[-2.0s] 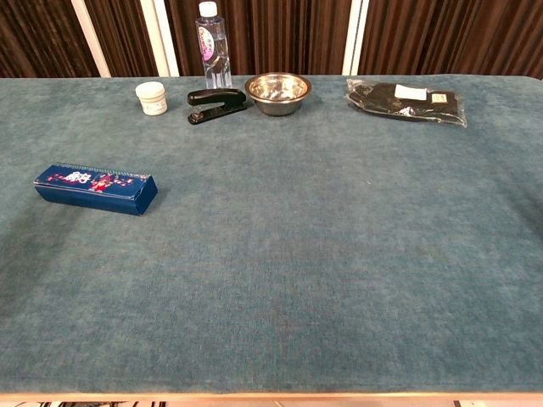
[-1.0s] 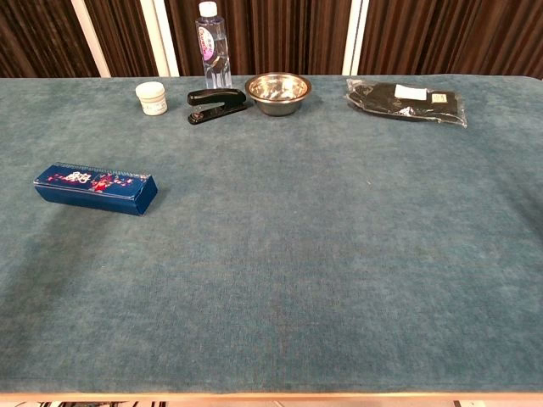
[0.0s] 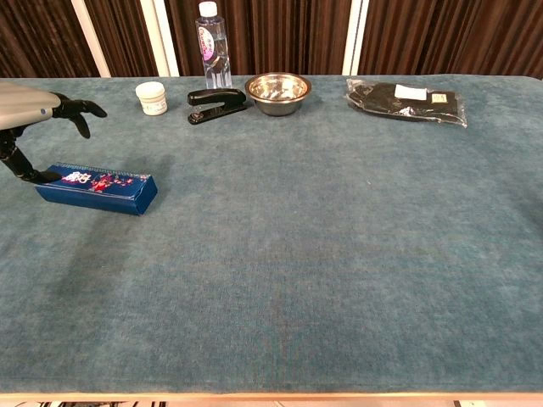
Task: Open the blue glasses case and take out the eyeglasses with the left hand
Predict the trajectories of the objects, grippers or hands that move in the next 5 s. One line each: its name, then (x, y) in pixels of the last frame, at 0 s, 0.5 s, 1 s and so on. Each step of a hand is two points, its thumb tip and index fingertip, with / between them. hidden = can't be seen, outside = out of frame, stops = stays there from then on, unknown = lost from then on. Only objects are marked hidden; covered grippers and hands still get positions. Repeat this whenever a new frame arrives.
left robot hand: (61, 176)/(88, 137) (68, 185)/(93, 151) (74, 188)/(96, 160) (76, 190)/(96, 165) (77, 190)/(94, 168) (82, 186)/(96, 166) (85, 186)/(98, 167) (88, 185)/(101, 166) (90, 182)/(103, 163) (88, 170)/(105, 156) (87, 167)/(104, 143)

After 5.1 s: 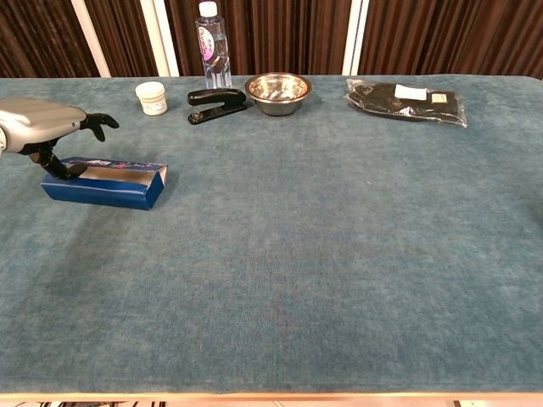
blue glasses case: (104, 183) (105, 182) (106, 180) (106, 179) (107, 178) (107, 176) (103, 175) (86, 188) (82, 203) (96, 214) (97, 218)
wire-framed eyeglasses: hidden (109, 187) (109, 187) (109, 187) (109, 187) (109, 187) (109, 187) hidden (105, 196) (120, 201) (122, 201)
left robot hand: (87, 167)/(103, 141) (91, 162)/(106, 136) (57, 176)/(81, 130) (15, 193)/(53, 135) (7, 204)/(49, 154) (24, 211)/(66, 169) (26, 225)/(65, 185) (28, 241)/(65, 204) (59, 248)/(93, 216) (99, 245)/(124, 223) (119, 231)/(122, 223)

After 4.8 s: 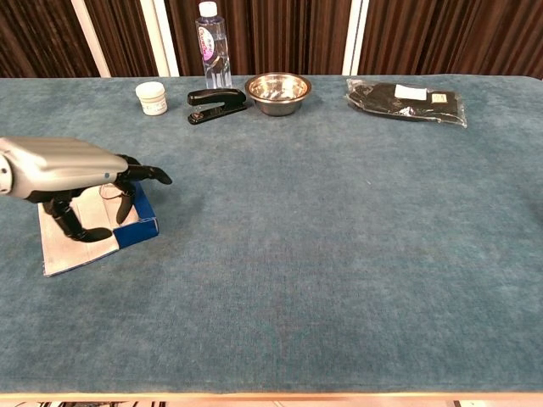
blue glasses case: (97, 216) (98, 220) (98, 220) (98, 220) (98, 220) (110, 218) (116, 210) (119, 205) stops
wire-framed eyeglasses: (120, 201) (124, 200) (124, 200) (124, 200) (124, 200) (131, 198) (135, 190) (135, 184) stops
left robot hand: (112, 233)/(119, 223) (130, 229)/(127, 222) (140, 225)/(137, 212) (134, 215)/(167, 165) (138, 216)/(178, 160) (158, 199)/(189, 155) (160, 186)/(184, 142) (155, 175)/(175, 133) (149, 166)/(164, 130) (144, 167)/(152, 140) (145, 171)/(147, 152)

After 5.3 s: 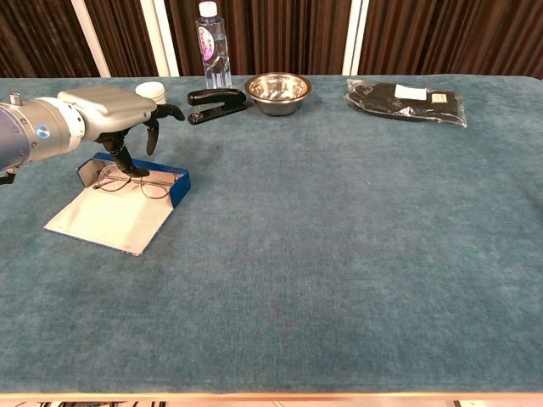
blue glasses case: (120, 203) (121, 203) (121, 203) (129, 203) (131, 196) (127, 192) (128, 190) (128, 187) (129, 182) (128, 177) (119, 170)
wire-framed eyeglasses: (135, 181) (137, 181) (137, 181) (140, 179) (137, 174) (124, 173) (124, 174) (124, 172) (122, 178) (111, 204) (95, 226)
left robot hand: (149, 173)/(149, 154) (150, 170)/(149, 158) (151, 171)/(147, 162) (152, 168)/(145, 160) (149, 161)/(141, 152) (137, 157)/(130, 146) (138, 155)/(130, 144) (137, 152)/(129, 140) (136, 147)/(128, 134) (132, 142)/(124, 129) (121, 138)/(115, 124)

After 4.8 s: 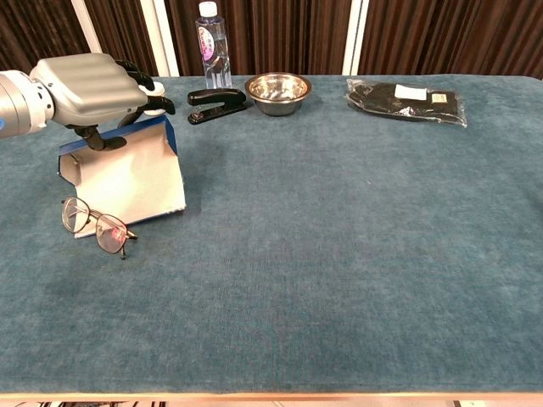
left robot hand: (126, 142)/(119, 128) (120, 141)/(122, 114) (112, 149)/(130, 108) (78, 171)/(106, 128) (54, 200)/(85, 159) (68, 209)/(93, 181) (73, 218)/(93, 198) (83, 222)/(96, 207) (88, 222)/(98, 211) (89, 222)/(98, 213) (90, 222)/(96, 216)

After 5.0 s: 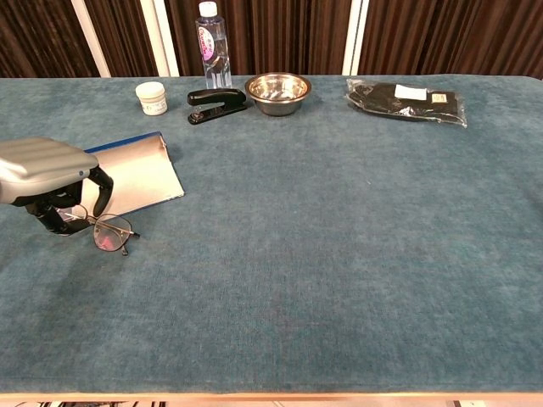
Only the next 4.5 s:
wire-framed eyeglasses: (92, 226) (92, 226) (92, 227) (90, 224) (103, 202) (151, 193) (195, 190) (219, 194) (227, 200) (228, 201)
left robot hand: (90, 222)/(96, 216) (92, 221)/(95, 218) (92, 221)/(94, 219) (93, 215)/(96, 213) (104, 195)/(107, 193) (150, 186)/(153, 183) (193, 184)/(195, 180) (218, 193)/(220, 186) (224, 204)/(231, 184) (217, 182)/(226, 147)

